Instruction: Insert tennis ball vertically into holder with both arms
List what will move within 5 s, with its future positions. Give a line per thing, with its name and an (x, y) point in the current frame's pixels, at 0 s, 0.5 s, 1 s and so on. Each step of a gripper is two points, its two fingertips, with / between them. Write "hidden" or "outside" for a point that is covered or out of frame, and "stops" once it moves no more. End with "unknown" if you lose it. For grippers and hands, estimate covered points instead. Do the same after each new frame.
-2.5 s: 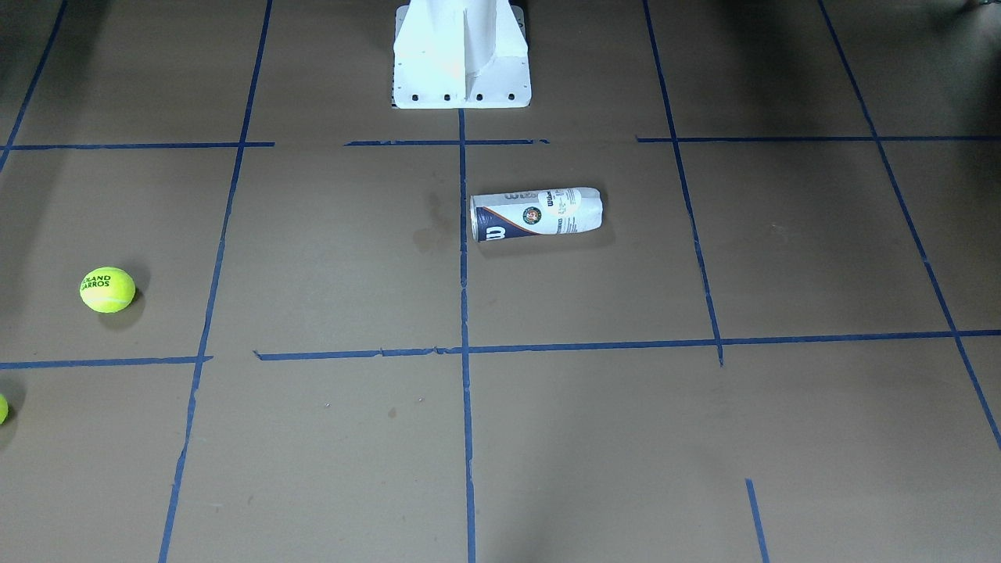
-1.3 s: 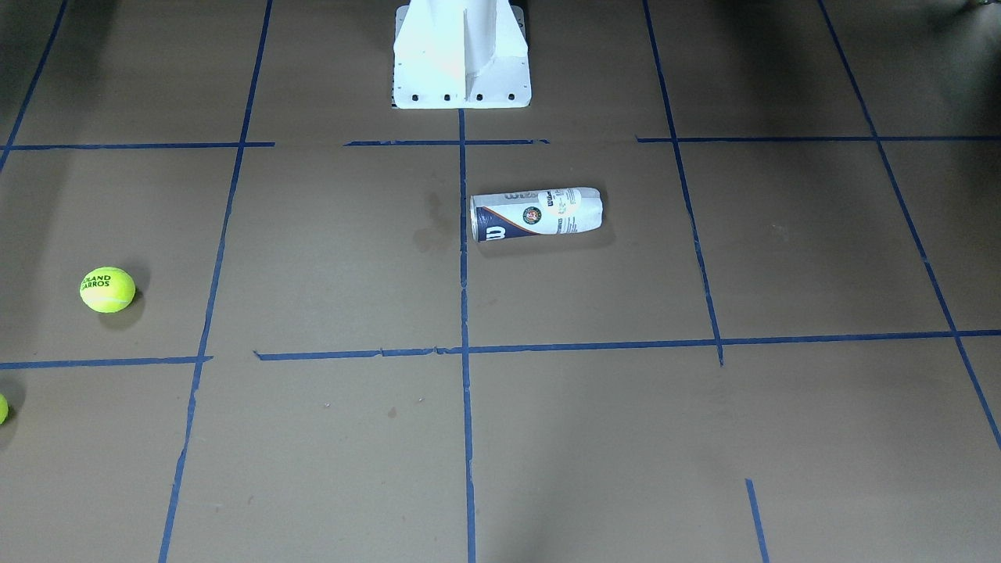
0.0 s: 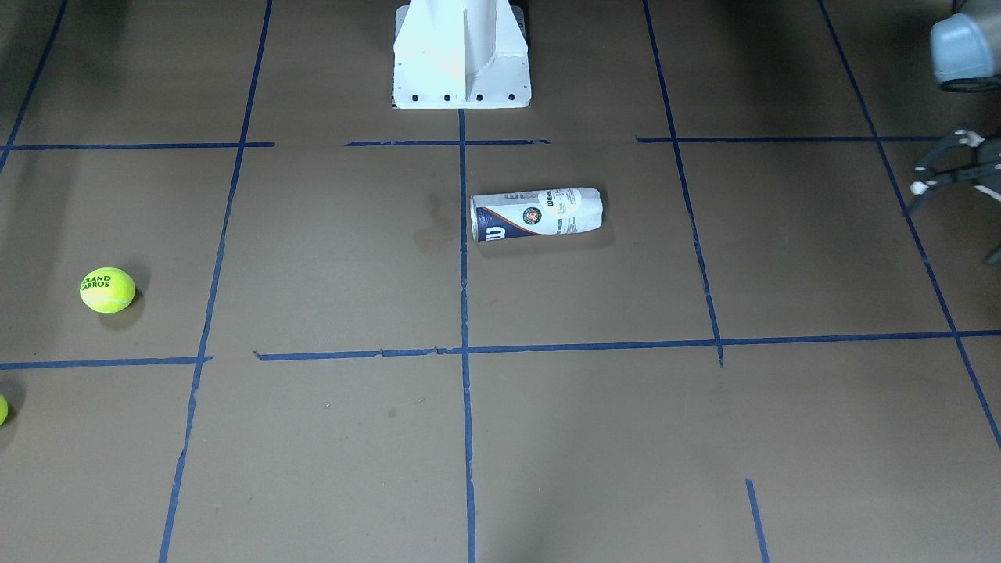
robot's left gripper: (980, 262)/(906, 217) (824, 249)/(768, 195) (704, 233)/(662, 176) (617, 216)/(581, 160) (561, 211)/(527, 165) (537, 200)/(516, 161) (519, 208)/(507, 172) (505, 218)/(494, 183) (502, 218)/(489, 184) (502, 224)/(488, 191) (497, 233)/(484, 199)

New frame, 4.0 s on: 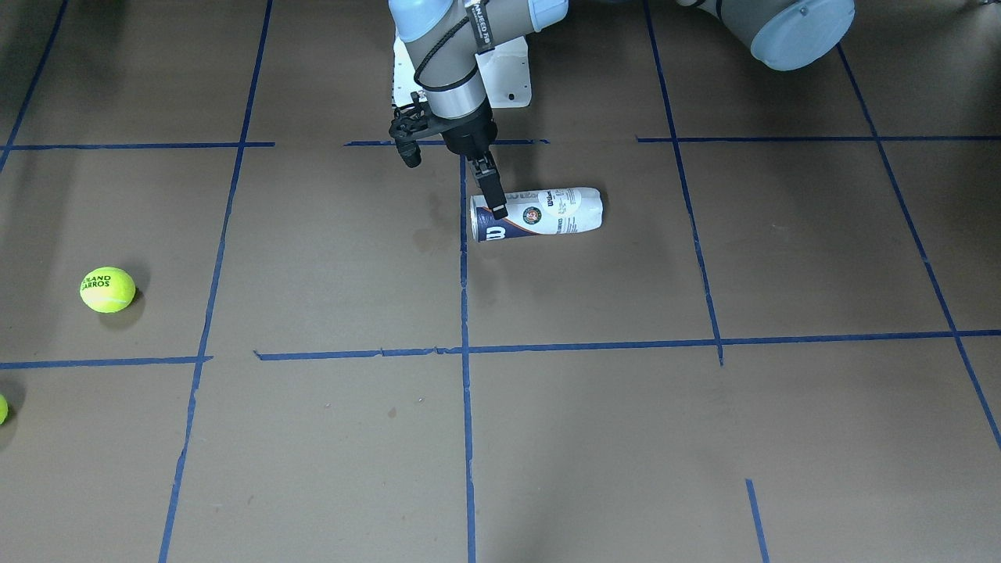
clear tennis ball can with white label: (536, 213) (536, 213) (536, 213) (536, 212) (536, 211) (535, 210) (527, 204) (498, 184) (470, 164) (453, 161) (443, 168)
robot's left gripper: (502, 218)/(489, 184) (501, 225)/(488, 192) (497, 233)/(483, 199) (502, 234)/(489, 201) (508, 241)/(495, 209) (504, 240)/(491, 208) (500, 239)/(490, 213) (477, 222)/(466, 195) (429, 179)/(414, 151) (395, 144)/(373, 110) (390, 109)/(364, 67)

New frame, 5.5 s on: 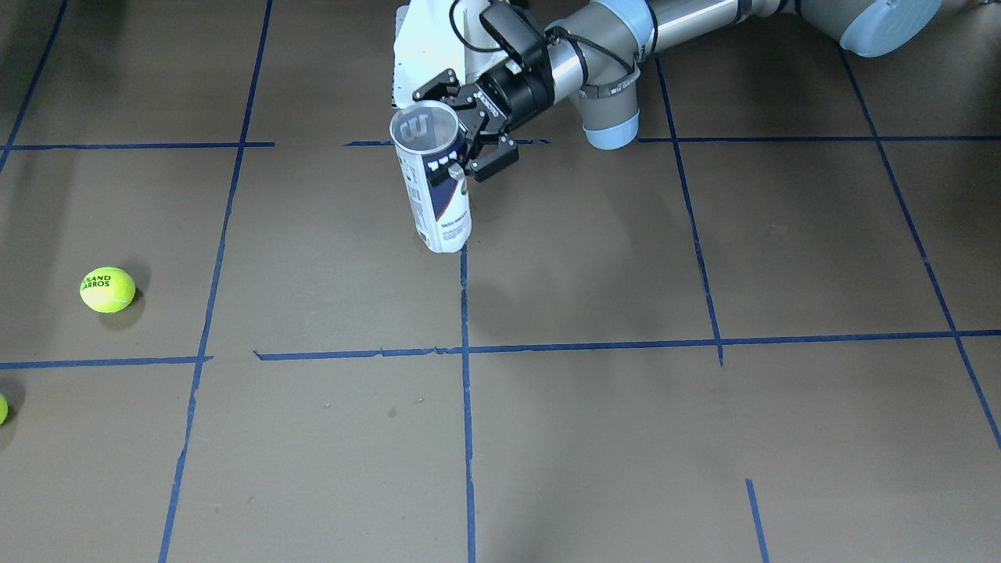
clear tennis ball can with white label: (433, 177) (454, 212) (469, 238) (472, 245) (476, 251) stops
robot's left gripper: (428, 182)/(397, 142) (464, 241)/(429, 203) (484, 271)/(445, 235) stops
robot's right gripper: outside outside outside outside outside outside outside (81, 251)/(14, 274) (111, 265)/(46, 285) (122, 275)/(58, 294) (137, 287)/(76, 307)

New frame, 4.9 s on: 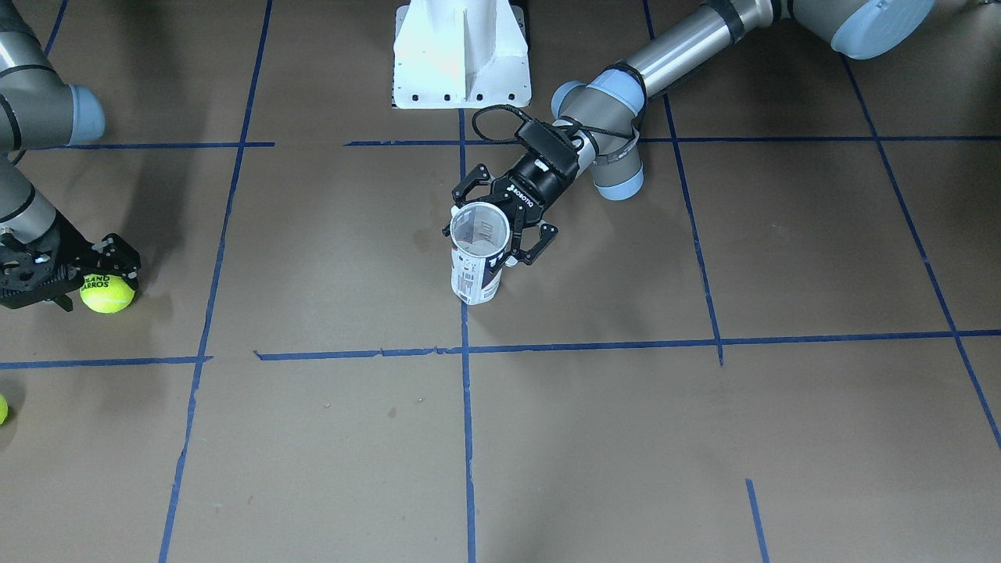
yellow tennis ball with black lettering: (108, 289) (108, 289) (157, 253) (206, 217) (255, 181) (341, 179) (428, 179) (461, 185) (461, 195) (461, 206) (466, 233)
robot's right gripper: (134, 284)/(73, 304) (141, 289)/(86, 309) (150, 284)/(107, 301) (189, 235)/(141, 252) (295, 186)/(244, 199) (426, 175)/(372, 186) (496, 186)/(440, 194) (502, 197)/(449, 204) (495, 210)/(444, 215) (491, 216)/(440, 220) (501, 209)/(435, 215)

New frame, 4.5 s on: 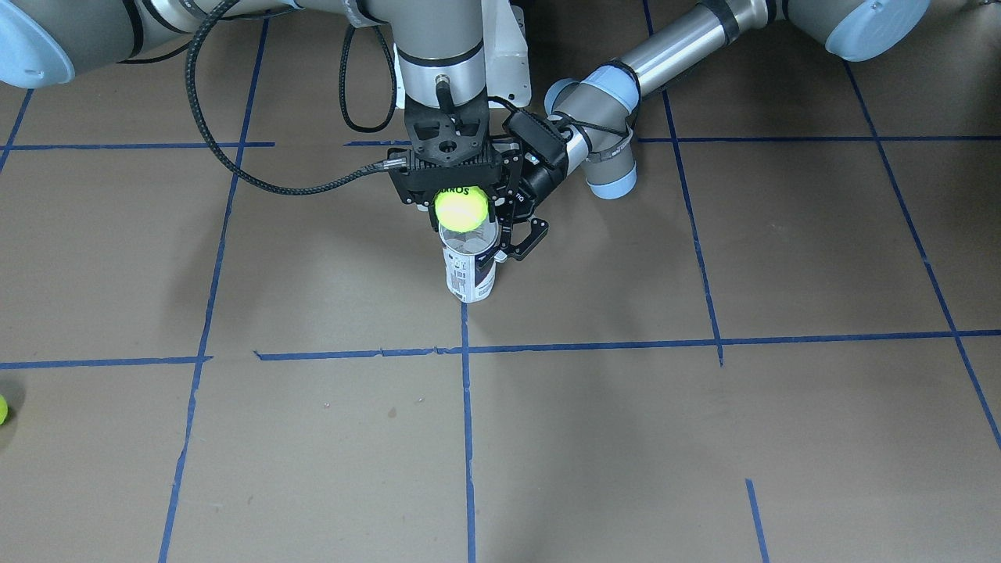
yellow tennis ball with black lettering: (461, 206) (466, 235) (471, 264) (472, 274) stops
robot's right gripper: (492, 215)/(440, 220) (502, 209)/(435, 215) (491, 194)/(417, 204) (380, 211)/(301, 227) (215, 252)/(127, 278) (94, 282)/(1, 316) (21, 350)/outside outside outside outside outside

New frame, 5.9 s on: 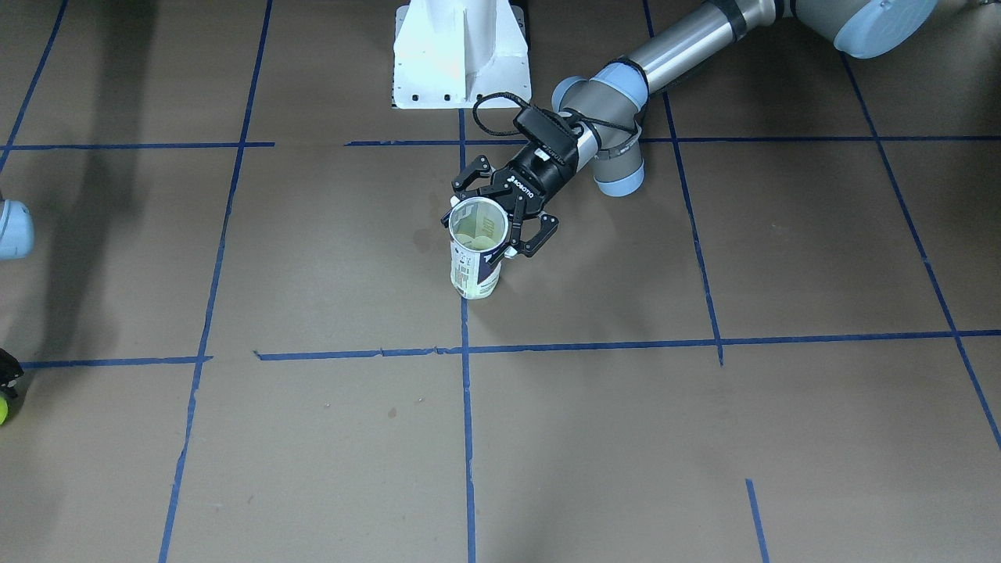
yellow tennis ball: (0, 410) (16, 405) (61, 383) (168, 322) (304, 244) (442, 166) (456, 189) (466, 217) (473, 238) stops
robot's left gripper: (487, 266)/(445, 228) (486, 266)/(444, 228) (485, 265)/(443, 227) (484, 264)/(442, 226) (481, 263)/(440, 225) (481, 263)/(439, 225) (481, 264)/(439, 225) (481, 264)/(439, 225) (481, 263)/(439, 225) (480, 261)/(438, 222) (479, 249)/(434, 207)
robot's right gripper: (11, 392)/outside (15, 404)/outside (99, 375)/(46, 397) (280, 259)/(228, 276) (405, 156)/(351, 168) (476, 162)/(421, 170) (497, 186)/(444, 193) (501, 185)/(449, 192) (512, 178)/(437, 188) (512, 175)/(438, 185) (512, 169)/(438, 180)

